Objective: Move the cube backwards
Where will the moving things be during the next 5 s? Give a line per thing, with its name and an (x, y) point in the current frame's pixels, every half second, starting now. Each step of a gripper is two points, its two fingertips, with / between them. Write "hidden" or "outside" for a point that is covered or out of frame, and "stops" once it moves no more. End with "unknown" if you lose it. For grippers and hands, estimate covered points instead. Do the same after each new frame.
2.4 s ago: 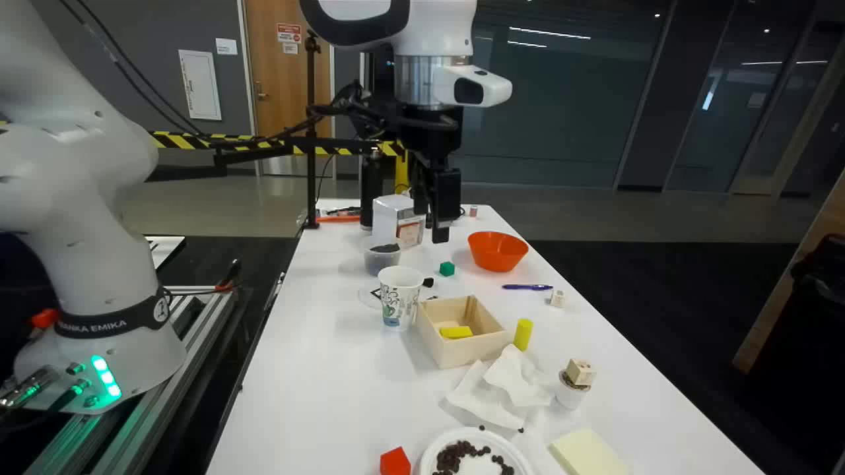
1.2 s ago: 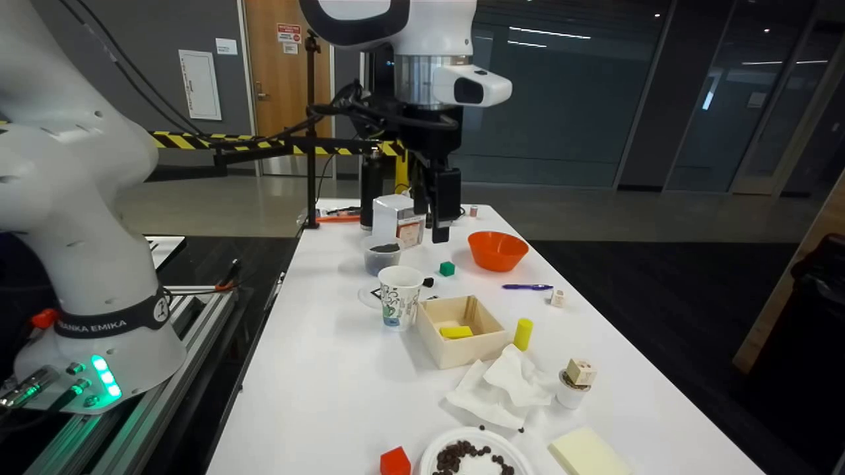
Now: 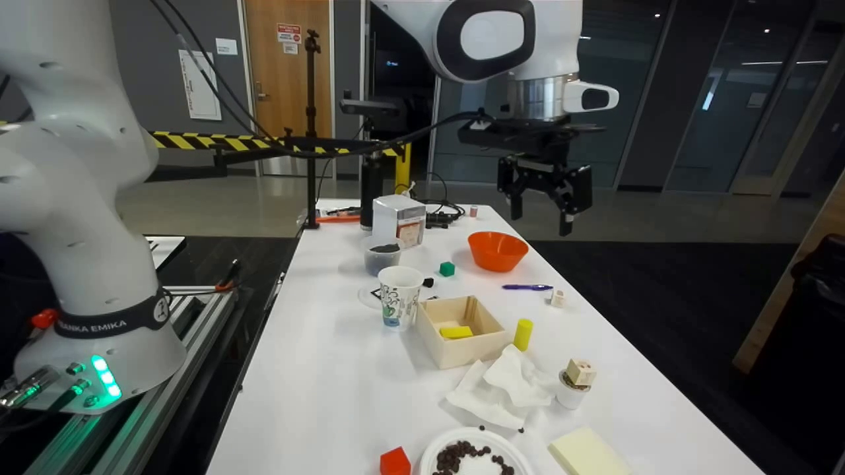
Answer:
gripper: (565, 234)/(520, 220) (576, 225)/(540, 206) (581, 220)/(552, 199) (554, 238)/(531, 213) (550, 242)/(536, 216) (548, 255)/(541, 231) (559, 262)/(550, 240) (552, 273)/(544, 251) (546, 282)/(541, 260) (550, 289)/(549, 267) (555, 297)/(553, 277)

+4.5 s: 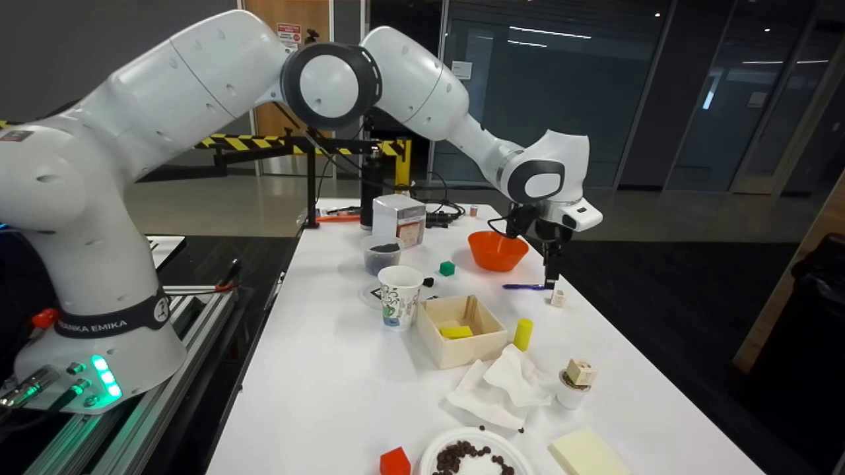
small wooden letter cube: (557, 298) (557, 298) (557, 298) (558, 297) (560, 296) (555, 287) (545, 273) (524, 273) (497, 281) (476, 287) (464, 291)
gripper: (549, 288)/(548, 267) (554, 297)/(552, 277) (559, 302)/(557, 284) (562, 300)/(561, 287) (564, 297)/(563, 290) (568, 286)/(566, 279) (556, 270)/(553, 263) (532, 277)/(528, 269) (502, 285)/(499, 277) (478, 293)/(475, 286) (470, 301)/(467, 292)

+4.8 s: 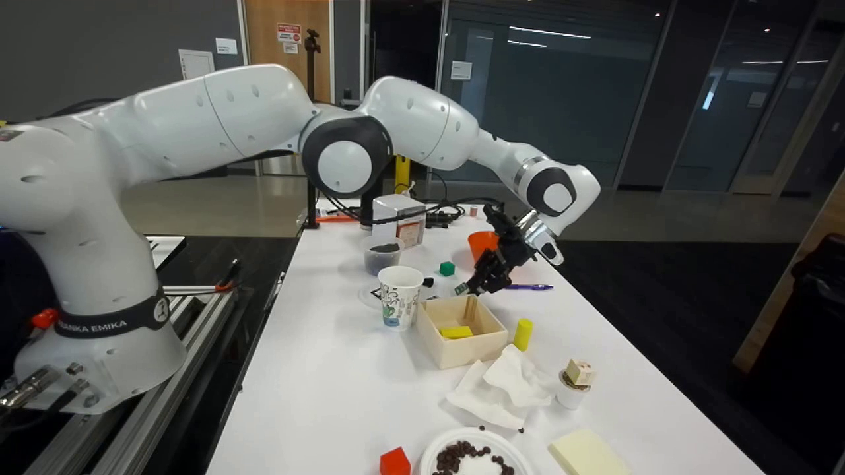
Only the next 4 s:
gripper: (471, 298)/(468, 290) (478, 304)/(472, 288) (522, 292)/(513, 271) (569, 269)/(555, 250) (594, 238)/(572, 225) (599, 219)/(575, 207) (594, 211)/(571, 199) (579, 210)/(560, 196) (567, 215)/(551, 201)

